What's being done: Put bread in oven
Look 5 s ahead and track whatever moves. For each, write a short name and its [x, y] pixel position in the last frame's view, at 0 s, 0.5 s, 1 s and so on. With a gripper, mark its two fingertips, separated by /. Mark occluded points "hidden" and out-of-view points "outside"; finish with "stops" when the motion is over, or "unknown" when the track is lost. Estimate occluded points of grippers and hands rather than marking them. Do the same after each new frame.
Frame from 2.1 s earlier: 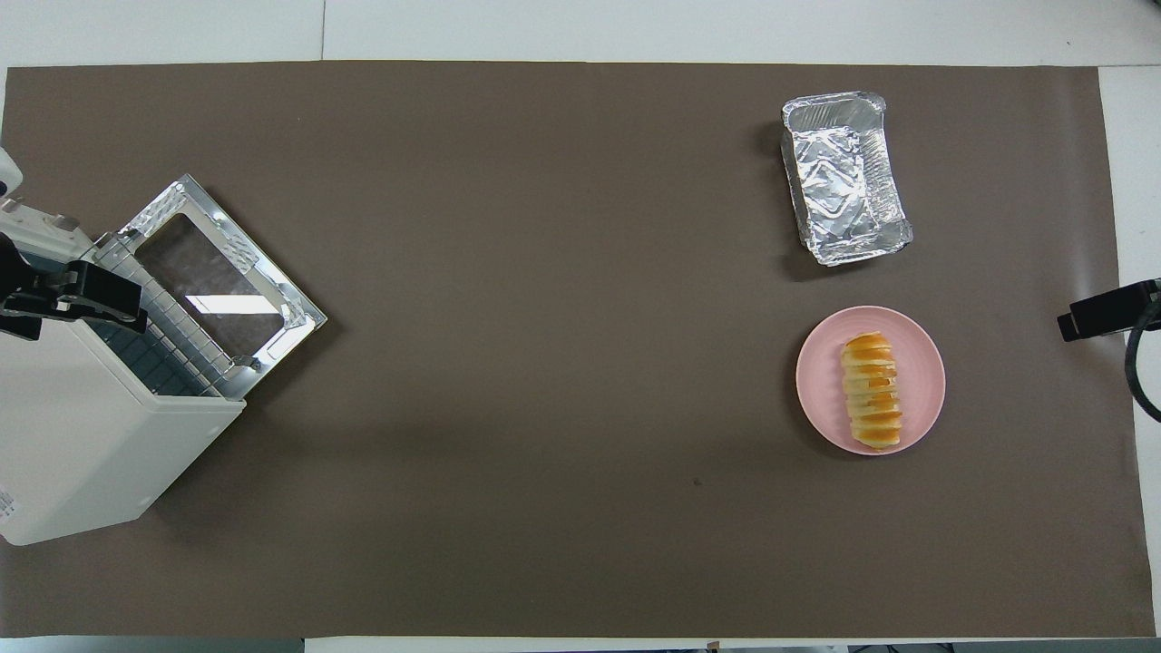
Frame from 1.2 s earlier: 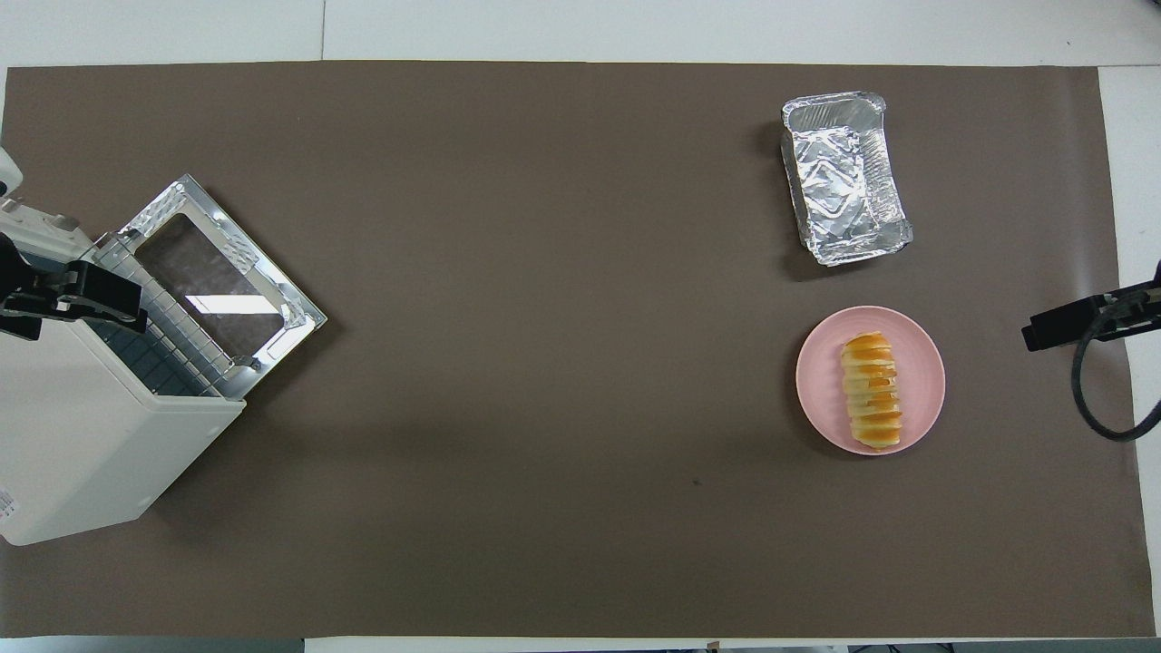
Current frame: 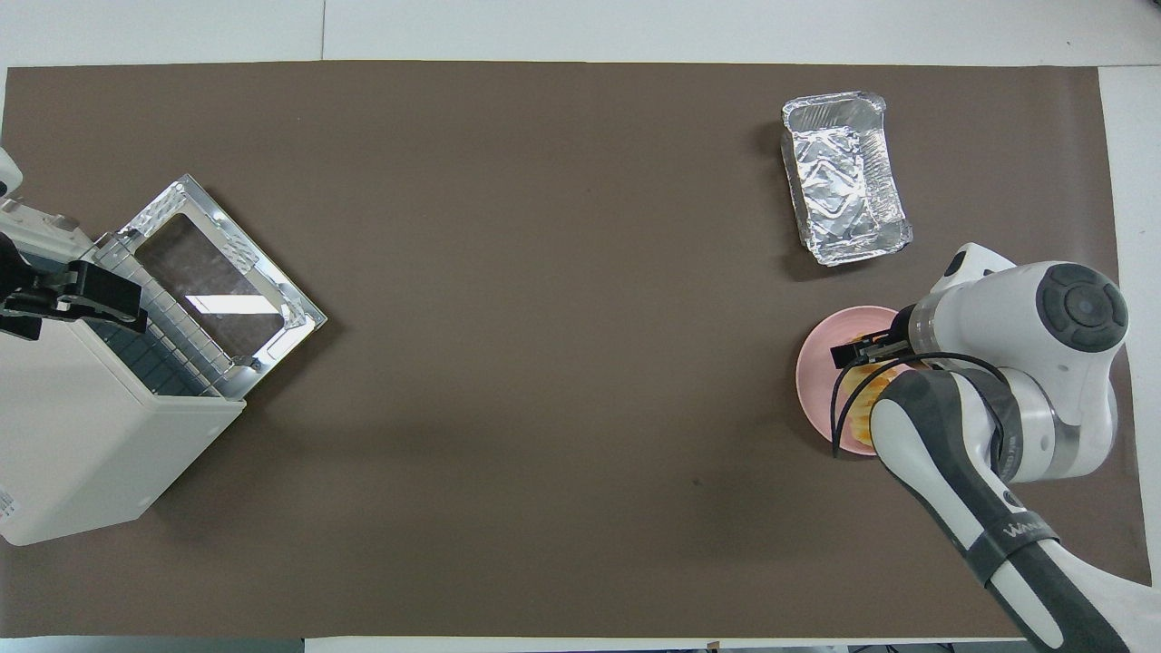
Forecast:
golden ridged bread: [873, 390] [870, 390] [871, 388] [888, 358] [888, 297] [853, 220] [832, 176] [829, 178] [821, 181] stops
robot's right gripper: [908, 335]/[845, 353] [895, 351]/[834, 368] [871, 357]/[851, 363] [890, 323]/[882, 325] [885, 214]/[876, 217] [845, 148]/[837, 151] [832, 139]/[824, 142] [853, 142]/[820, 153] [916, 131]/[855, 156] [911, 131]/[856, 156] [882, 149]/[866, 156]

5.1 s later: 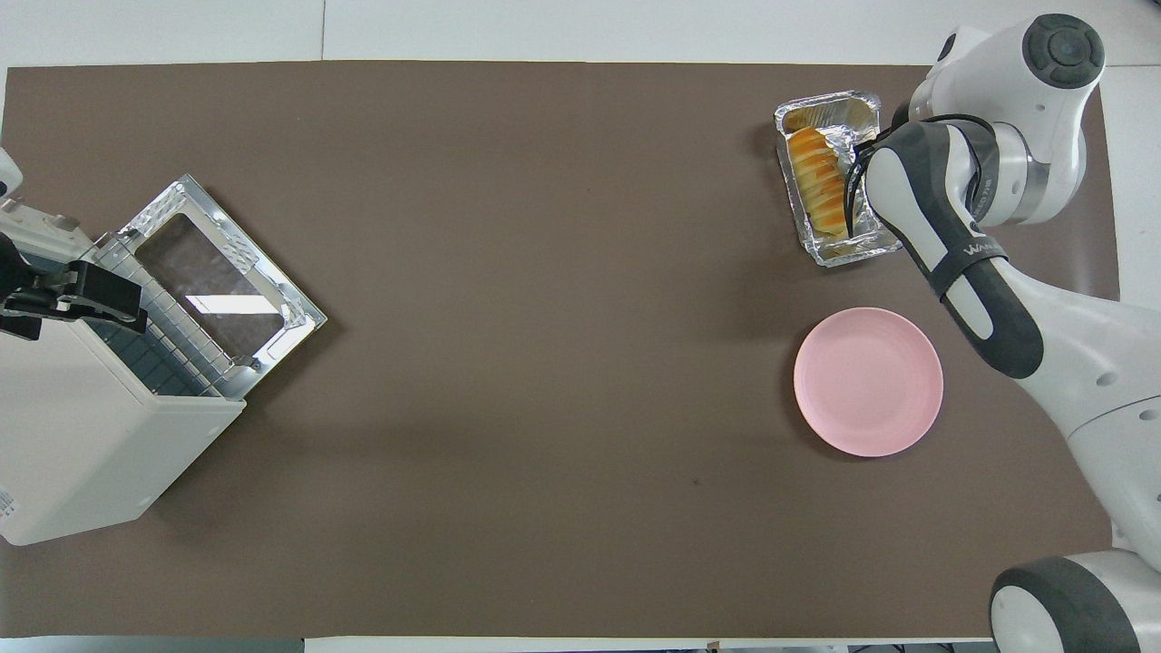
golden ridged bread: [820, 181] [775, 200] [676, 230] [519, 272] [510, 300] stops
aluminium foil tray: [840, 178] [793, 196] [689, 225] [521, 270] [516, 302] [522, 310] stops
robot's left gripper: [133, 320]/[33, 327] [133, 320]/[33, 327] [133, 320]/[33, 327] [133, 320]/[33, 327] [133, 320]/[33, 327] [133, 320]/[33, 327] [136, 320]/[35, 327] [312, 275]/[217, 270] [548, 256]/[473, 253] [602, 288]/[536, 283] [610, 296]/[545, 290]
robot's right gripper: [878, 150]/[869, 154] [875, 169]/[874, 169] [725, 192]/[724, 192] [569, 248]/[569, 248] [569, 283]/[568, 283] [636, 267]/[592, 266] [826, 197]/[750, 199] [994, 206]/[913, 223] [1069, 280]/[978, 301] [1109, 307]/[1015, 323] [1113, 306]/[1018, 323]

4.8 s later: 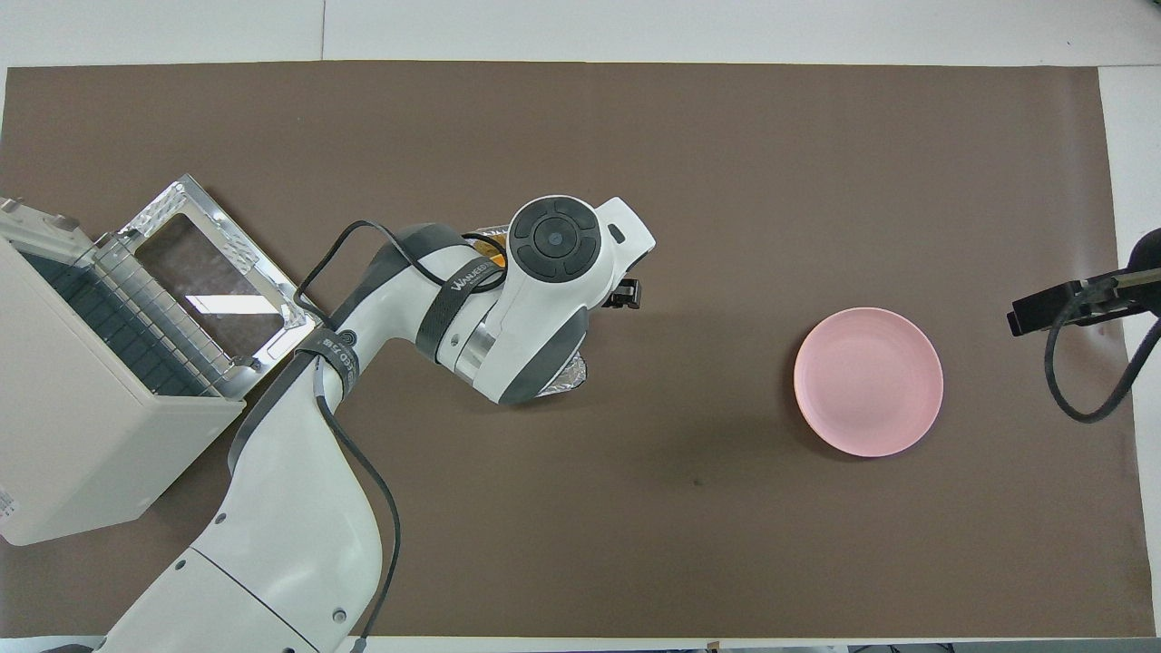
golden ridged bread: [515, 307] [515, 307] [515, 307] [508, 298] [441, 267] [210, 220] [157, 258] [123, 306] [111, 314] stops
aluminium foil tray: [522, 310] [522, 310] [524, 310] [519, 303] [441, 263] [209, 222] [159, 259] [129, 301] [116, 306] stops
robot's left gripper: [610, 293]/[545, 287] [606, 304]/[543, 297] [602, 309]/[546, 305] [565, 298]/[564, 298] [424, 213]/[423, 214] [210, 177]/[209, 178] [176, 233]/[175, 234] [150, 268]/[149, 269] [140, 276]/[138, 276] [139, 272]/[138, 273] [129, 268]/[128, 268]

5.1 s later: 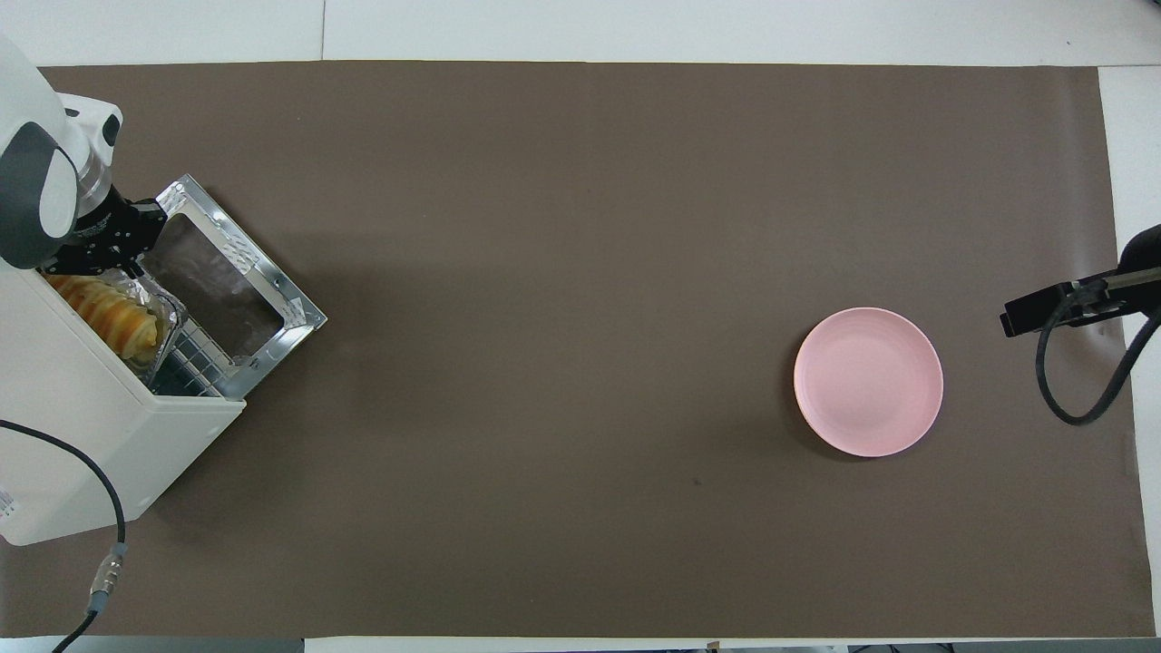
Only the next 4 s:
robot's left gripper: [129, 266]/[127, 267] [143, 247]/[96, 264] [195, 203]/[114, 225] [179, 202]/[89, 209] [105, 293]/[3, 285] [108, 323]/[5, 316] [122, 316]/[17, 308] [123, 316]/[19, 308] [127, 306]/[24, 298]

